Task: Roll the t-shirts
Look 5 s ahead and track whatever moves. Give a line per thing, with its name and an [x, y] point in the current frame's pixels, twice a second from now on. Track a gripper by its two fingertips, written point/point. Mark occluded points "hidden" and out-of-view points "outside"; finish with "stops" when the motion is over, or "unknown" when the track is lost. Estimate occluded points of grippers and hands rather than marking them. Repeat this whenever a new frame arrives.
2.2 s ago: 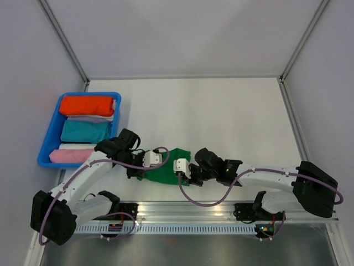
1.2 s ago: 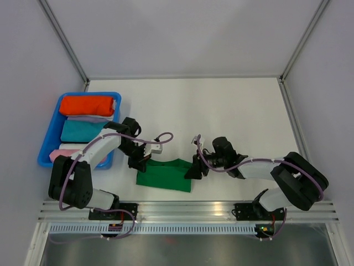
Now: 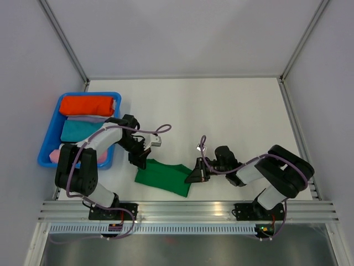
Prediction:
green t-shirt: [164, 177] [163, 173] [162, 171] [163, 169] [163, 167] [164, 166] [164, 166] [165, 166] [167, 168] [169, 168] [170, 166]
robot's left gripper: [145, 167]/[145, 168] [143, 154]/[146, 160] [155, 144]/[158, 153] [157, 158]/[160, 164] [157, 155]/[160, 161] [158, 155]/[161, 161] [159, 151]/[162, 160] [156, 148]/[154, 168] [169, 157]/[163, 175] [170, 164]/[168, 171] [169, 161]/[167, 167]
robot's right gripper: [185, 182]/[185, 182] [184, 177]/[185, 177] [185, 174]/[185, 174] [187, 164]/[191, 163] [182, 185]/[185, 169] [183, 175]/[182, 166] [182, 169]/[183, 166] [184, 176]/[184, 174] [184, 176]/[185, 174] [184, 176]/[185, 173] [189, 173]/[193, 162]

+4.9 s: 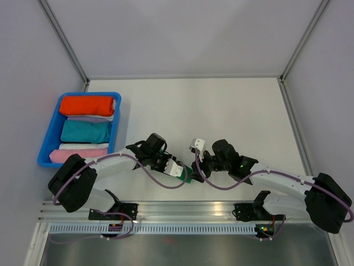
green t-shirt: [170, 167] [160, 144] [138, 113] [109, 106] [96, 113] [93, 122] [92, 126] stops
robot's left gripper: [170, 162]/[168, 168] [162, 137]/[161, 143] [125, 98]/[126, 105] [95, 94]/[98, 100] [88, 115]/[90, 121] [89, 129]/[90, 135] [83, 125]/[85, 131] [82, 134]/[84, 140] [81, 129]/[83, 135] stops
robot's right gripper: [188, 176]/[192, 166] [192, 168]/[198, 157] [190, 168]/[196, 158] [187, 169]/[193, 159] [185, 169]/[191, 160] [181, 169]/[186, 160] [177, 169]/[183, 160] [175, 171]/[180, 162] [153, 156]/[159, 146] [104, 124]/[111, 117] [96, 126]/[104, 120]

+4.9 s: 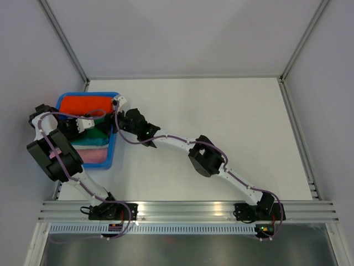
robot's left gripper: [83, 131]/[84, 137] [82, 128]/[85, 141] [78, 121]/[82, 138] [80, 126]/[87, 142] [71, 117]/[83, 132] [64, 131]/[64, 132] [54, 137]/[55, 137] [59, 124]/[60, 124] [65, 120]/[66, 120] [63, 116]/[66, 116] [69, 101]/[72, 102]
robot's right gripper: [97, 126]/[104, 120] [101, 123]/[101, 123] [103, 120]/[103, 120] [104, 119]/[104, 119] [104, 119]/[104, 119] [104, 119]/[104, 119] [104, 120]/[104, 120] [104, 123]/[104, 123] [105, 121]/[105, 121] [106, 120]/[106, 120] [107, 119]/[107, 119]

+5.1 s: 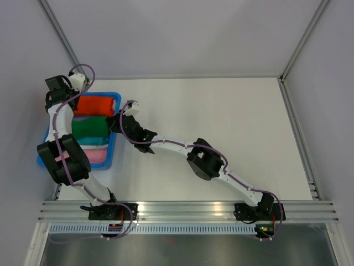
robot's left gripper: [71, 102]/[74, 103] [84, 112]/[84, 113] [87, 119]/[87, 119] [92, 121]/[92, 121] [91, 110]/[91, 110] [101, 112]/[101, 112] [107, 121]/[108, 121] [74, 109]/[75, 110] [62, 130]/[62, 130] [63, 126]/[63, 126] [60, 124]/[60, 124]
robot's right gripper: [108, 119]/[108, 119] [108, 119]/[108, 119] [108, 120]/[108, 120] [113, 122]/[118, 122] [123, 128]/[128, 128] [130, 131]/[134, 130] [137, 131]/[140, 130] [138, 130]/[142, 129] [140, 133]/[144, 132] [141, 134]/[145, 133] [142, 136]/[145, 135]

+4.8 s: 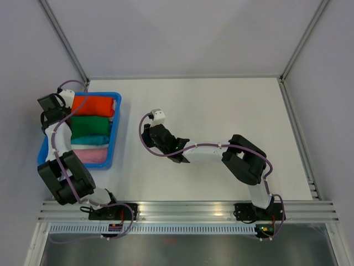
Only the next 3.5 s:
robot's left gripper: [58, 120]/[60, 120] [65, 143]/[65, 143] [65, 138]/[65, 138] [66, 134]/[66, 134] [62, 135]/[62, 135] [104, 120]/[108, 123] [133, 150]/[144, 165] [133, 153]/[143, 168]
robot's right gripper: [142, 135]/[146, 134] [142, 136]/[145, 135] [143, 136]/[146, 135] [143, 136]/[147, 135] [142, 134]/[146, 132] [174, 123]/[184, 122] [234, 131]/[253, 136] [236, 137]/[255, 143]

